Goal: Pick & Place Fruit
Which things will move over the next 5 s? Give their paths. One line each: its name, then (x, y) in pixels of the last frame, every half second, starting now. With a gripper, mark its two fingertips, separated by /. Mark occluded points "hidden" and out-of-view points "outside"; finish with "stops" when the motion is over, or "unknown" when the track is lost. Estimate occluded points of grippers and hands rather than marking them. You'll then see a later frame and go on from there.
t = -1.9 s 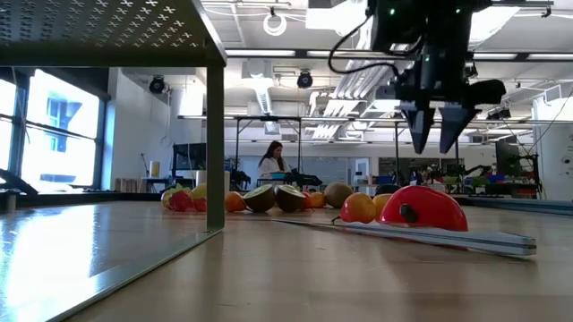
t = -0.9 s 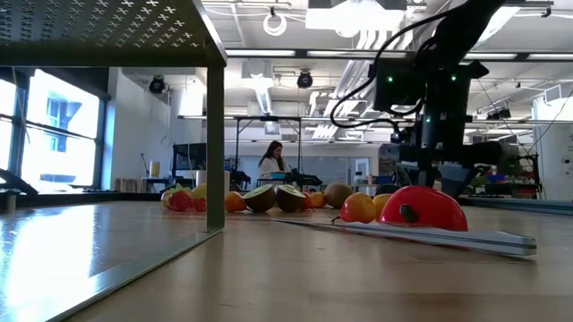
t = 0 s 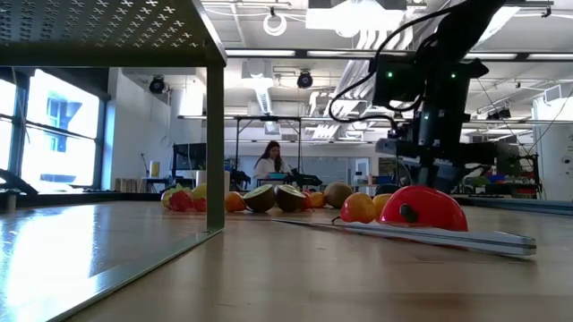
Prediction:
small red fruit piece: hidden (389, 140) (344, 48) hidden hidden hidden hidden hidden hidden hidden hidden
robot's right gripper: (421, 208)/(433, 208) (376, 146)/(385, 153) (330, 21)/(332, 35) outside outside outside outside outside outside outside outside

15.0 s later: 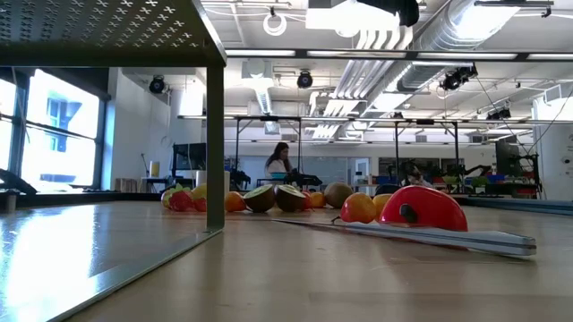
robot's right gripper: outside outside/(360, 16) (330, 44)/(340, 65) (295, 97)/(304, 118) (284, 154)/(286, 159) (273, 152)/(282, 155) (272, 151)/(280, 155) (274, 155)/(284, 158) (280, 174)/(288, 177) (279, 200)/(288, 198) (279, 198)/(286, 197)

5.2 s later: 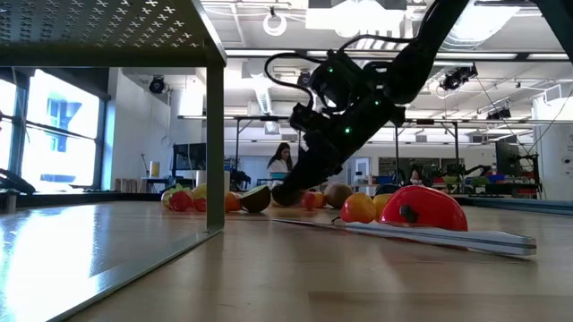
kiwi half: (287, 194) (289, 107) (304, 22) (328, 39) (361, 136) hidden hidden hidden hidden (465, 204) (467, 204)
robot's right gripper: (279, 191)/(284, 191) (275, 101)/(279, 109) (298, 2)/(304, 17) outside (312, 5)/(313, 10) (357, 56)/(357, 56) (405, 130)/(405, 130) (400, 126)/(400, 127) (401, 124)/(401, 124) (400, 126)/(400, 126) (407, 129)/(413, 132)

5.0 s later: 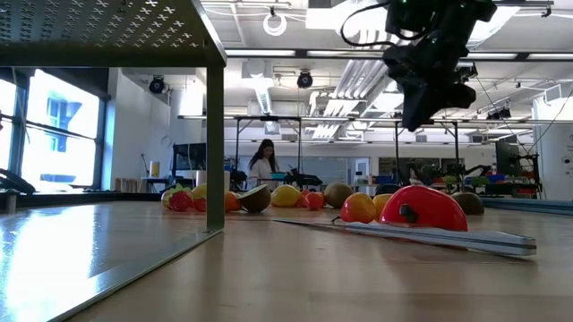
kiwi half: (467, 204) (467, 204) (467, 204) (467, 204) (467, 204) (469, 204) (456, 193) (395, 135) hidden hidden hidden
robot's right gripper: (406, 128)/(410, 131) (403, 131)/(432, 137) (418, 148)/(453, 155) (444, 196)/(487, 200) (444, 207)/(482, 212) (450, 208)/(478, 212) (444, 202)/(470, 208) (382, 139)/(398, 157) (351, 31)/(351, 58) outside outside

